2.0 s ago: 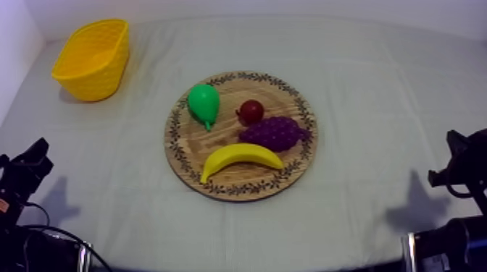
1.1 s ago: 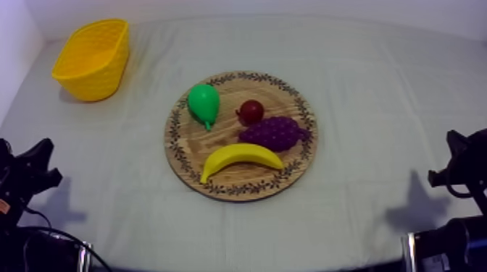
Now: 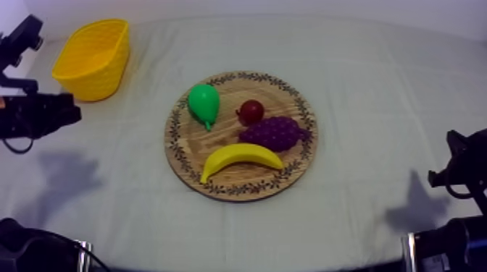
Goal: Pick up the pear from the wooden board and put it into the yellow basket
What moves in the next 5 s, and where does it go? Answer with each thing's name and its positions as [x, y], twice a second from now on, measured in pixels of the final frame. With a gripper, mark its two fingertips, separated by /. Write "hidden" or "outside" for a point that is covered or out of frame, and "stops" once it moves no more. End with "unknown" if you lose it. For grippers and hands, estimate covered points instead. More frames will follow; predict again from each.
green toy pear: [204, 104] [204, 104] [204, 104] [204, 104] [204, 104] [204, 104] [204, 104] [203, 100] [201, 89] [186, 45] [158, 20]
robot's left gripper: [78, 121]/[78, 121] [119, 95]/[119, 95] [184, 77]/[185, 77] [175, 88]/[196, 89] [167, 87]/[217, 92] [173, 89]/[222, 94] [182, 101]/[225, 106] [189, 109]/[220, 113] [186, 96]/[216, 99] [170, 49]/[203, 51] [146, 27]/[178, 27]

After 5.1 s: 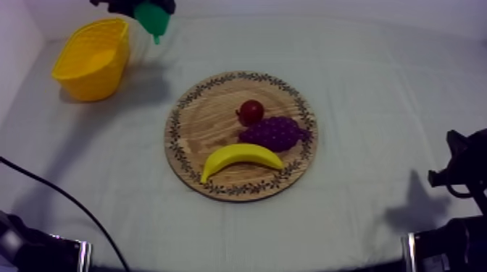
green toy pear: [152, 16] [119, 22] [85, 27] [61, 34] [75, 46] [89, 58] [100, 63] [106, 58] [112, 54] stops
robot's left gripper: [138, 23]/[169, 22] [80, 21]/[106, 16] [45, 29]/[69, 22] [52, 42]/[75, 35] [68, 55]/[91, 49] [77, 64]/[101, 58] [71, 65]/[107, 57] [66, 59]/[102, 50] [57, 38]/[89, 30] [53, 41]/[60, 39] [33, 57]/[34, 57]

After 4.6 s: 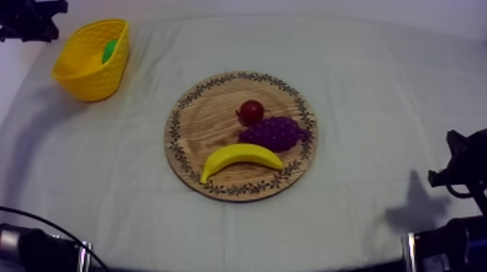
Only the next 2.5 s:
robot's left gripper: [51, 44]/[55, 44] [31, 64]/[32, 64] [26, 107]/[26, 107] [29, 140]/[29, 140] [41, 150]/[41, 150] [42, 151]/[42, 151]

